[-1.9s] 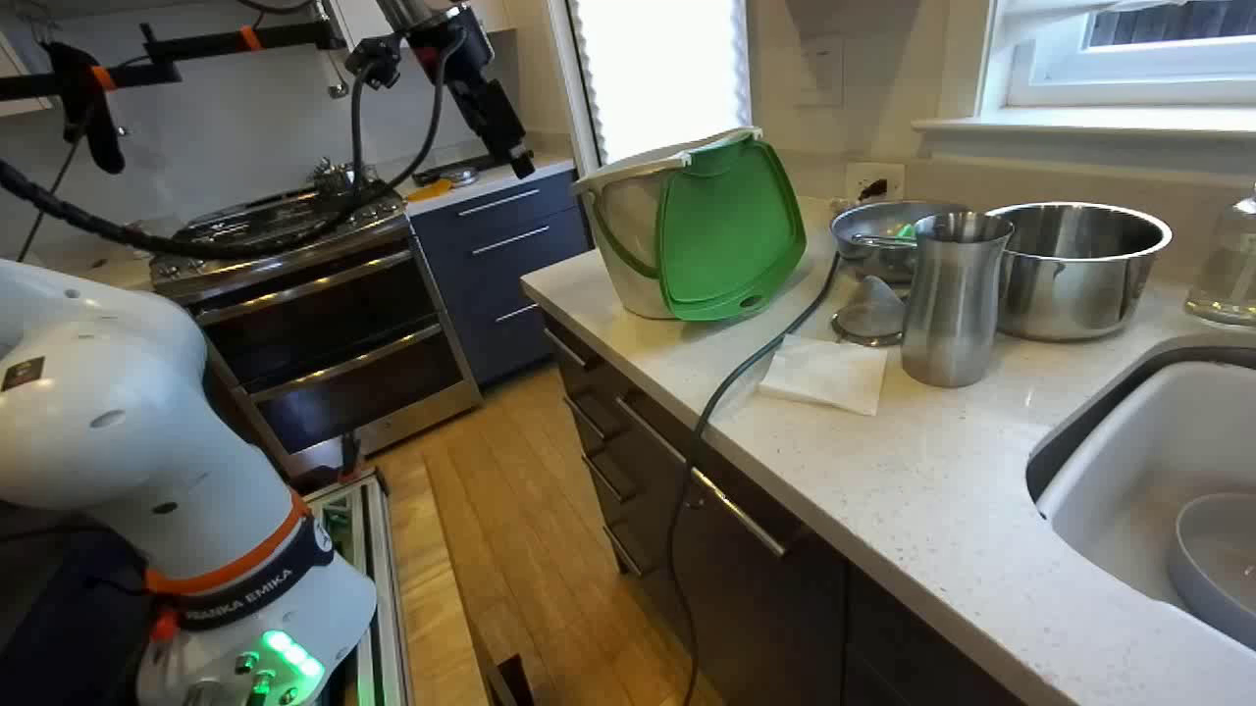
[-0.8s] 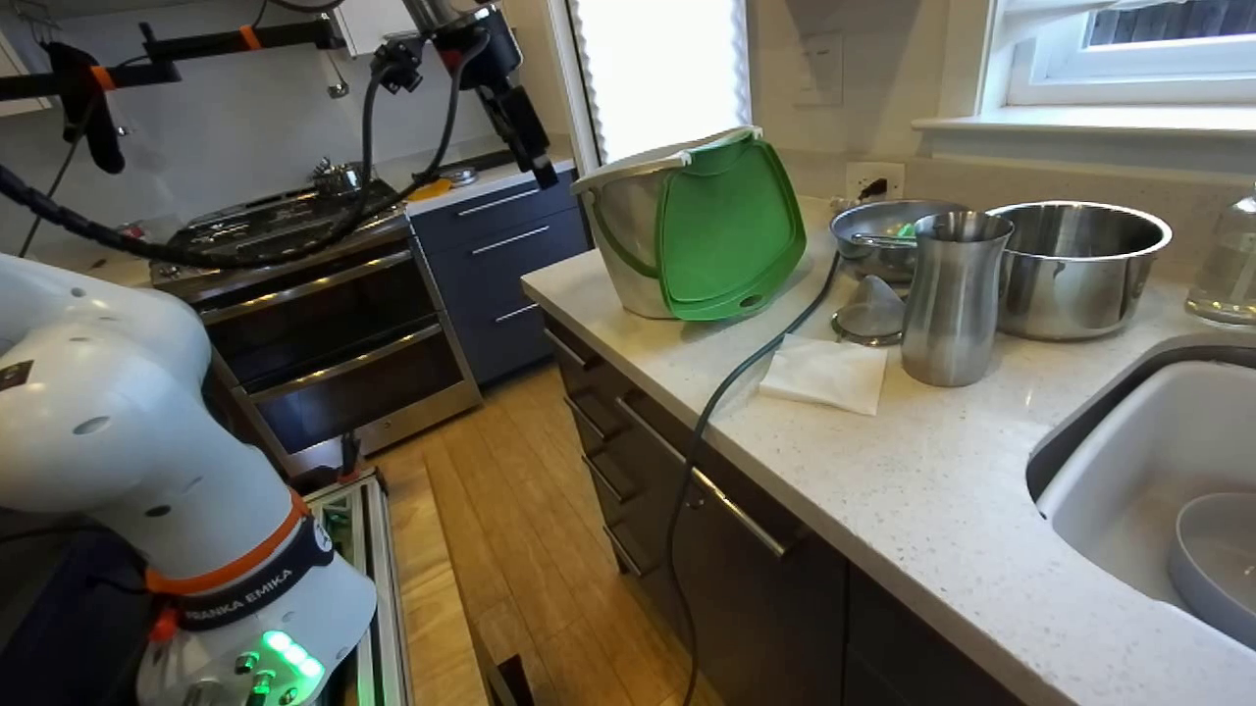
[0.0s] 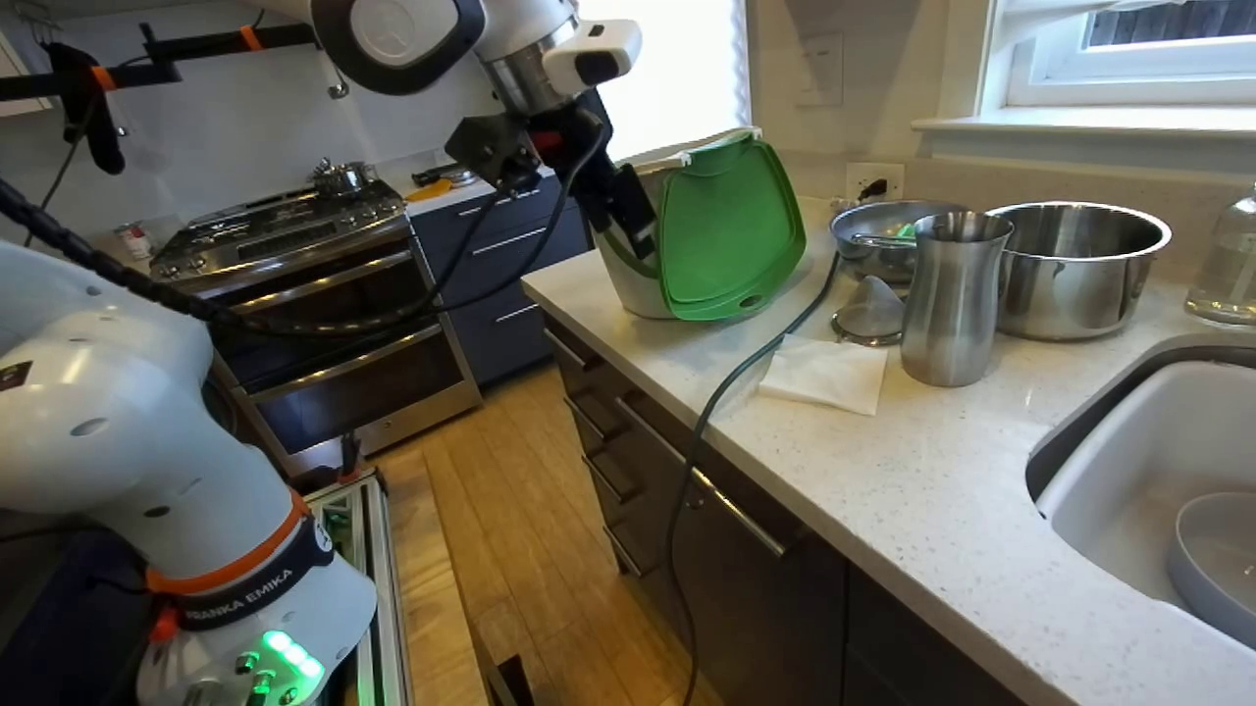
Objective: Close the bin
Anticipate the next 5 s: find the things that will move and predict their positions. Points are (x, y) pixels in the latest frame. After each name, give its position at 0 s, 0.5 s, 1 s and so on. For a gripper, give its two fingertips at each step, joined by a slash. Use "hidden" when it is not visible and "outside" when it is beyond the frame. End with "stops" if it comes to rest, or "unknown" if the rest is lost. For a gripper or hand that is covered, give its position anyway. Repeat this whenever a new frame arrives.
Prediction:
green bin lid: (728, 229) (728, 229) (728, 229) (728, 229) (728, 229) (728, 229) (728, 229) (739, 229) (751, 229) (762, 229) (772, 227)
gripper: (646, 253)/(605, 231) (653, 257)/(611, 233) (680, 243)/(627, 231) (695, 236)/(636, 234) (714, 234)/(652, 241) (713, 244)/(653, 249) (714, 237)/(653, 245) (725, 231)/(664, 242) (747, 224)/(686, 240) (764, 203)/(702, 225) (774, 226)/(719, 244)

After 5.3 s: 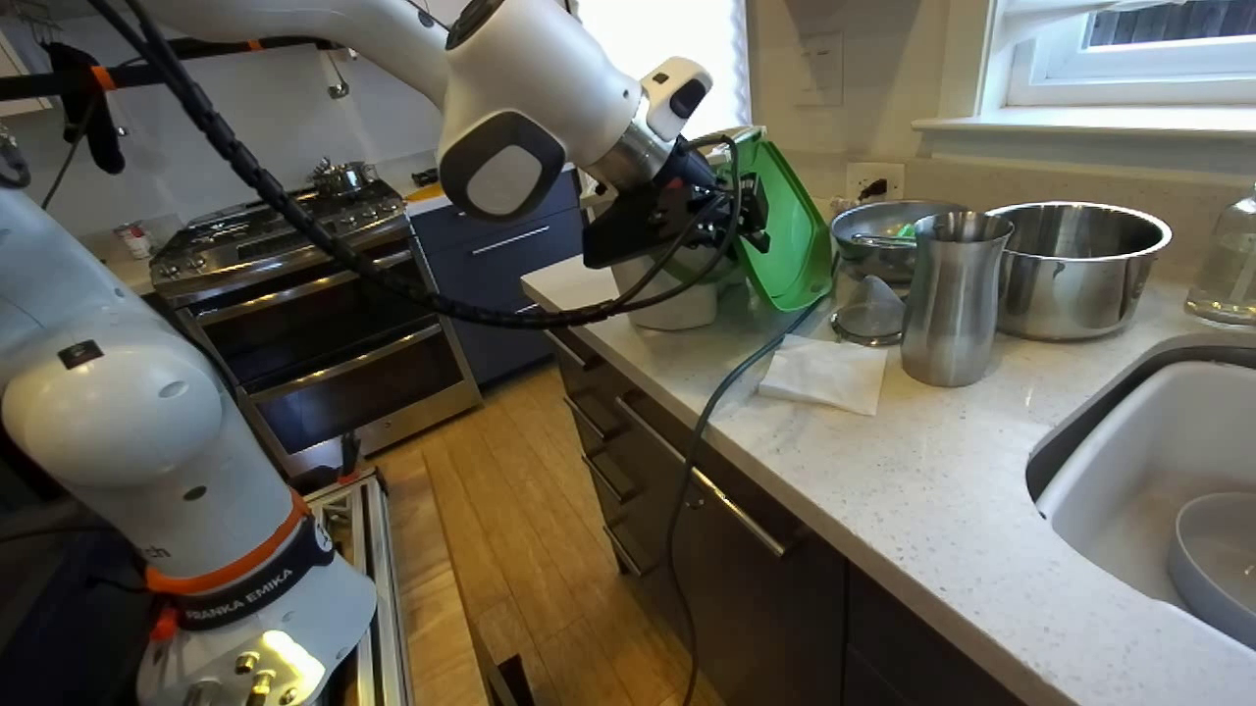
green bin lid: (779, 225) (779, 224) (779, 222) (781, 213) (783, 204) (765, 214) (746, 221) stops
shallow steel bowl: (901, 239) (912, 237) (922, 235) stops
gripper: (765, 245)/(735, 253) (741, 248)/(731, 251) (727, 246)/(718, 249) (710, 231)/(701, 235) (702, 195)/(694, 202) (695, 168)/(687, 177) (704, 200)/(665, 232) (691, 228)/(630, 249) (694, 229)/(633, 242) (712, 231)/(655, 246) (706, 253)/(682, 259)

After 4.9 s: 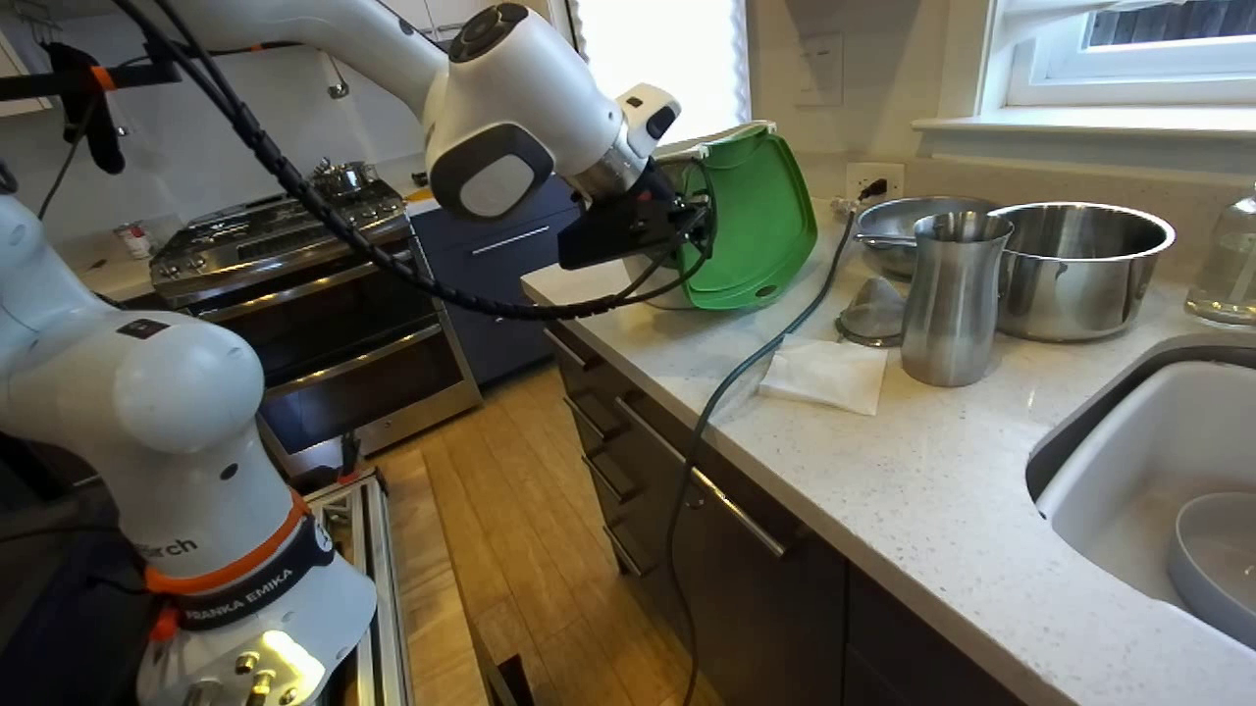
green bin lid: (744, 222) (749, 220) (756, 218) (762, 216) (762, 209) (760, 200) (758, 191) (748, 167) (750, 151) (750, 140) (752, 126)
white bin with green handle: (685, 218) (681, 218) (675, 218) (668, 218) (661, 219) (653, 220) (645, 221) (636, 223) stops
gripper: (708, 251)/(680, 258) (702, 257)/(695, 259) (707, 256)/(701, 258) (717, 252)/(710, 255) (708, 226)/(702, 230) (698, 197)/(692, 203) (711, 212)/(705, 218) (711, 185)/(706, 193) (715, 164)/(711, 174) (713, 153)/(710, 163) (707, 136)/(704, 146)

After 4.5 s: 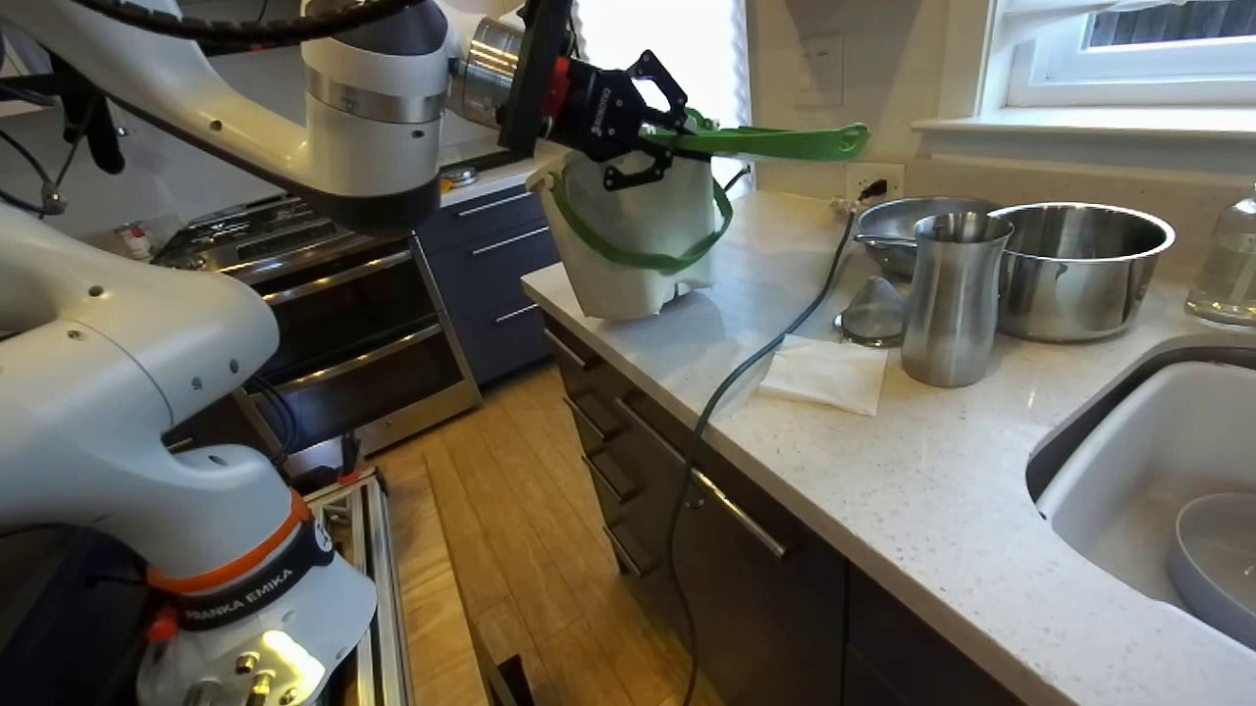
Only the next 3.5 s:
green bin lid: (750, 139) (752, 125) (755, 112) (760, 83) (771, 66) (773, 60) (764, 52) (765, 53)
gripper: (712, 151)/(709, 161) (707, 136)/(704, 146) (707, 131)/(705, 141) (694, 102)/(693, 112) (717, 85)/(718, 95) (719, 88)/(720, 96) (711, 53)/(714, 59) (712, 50)/(715, 55)

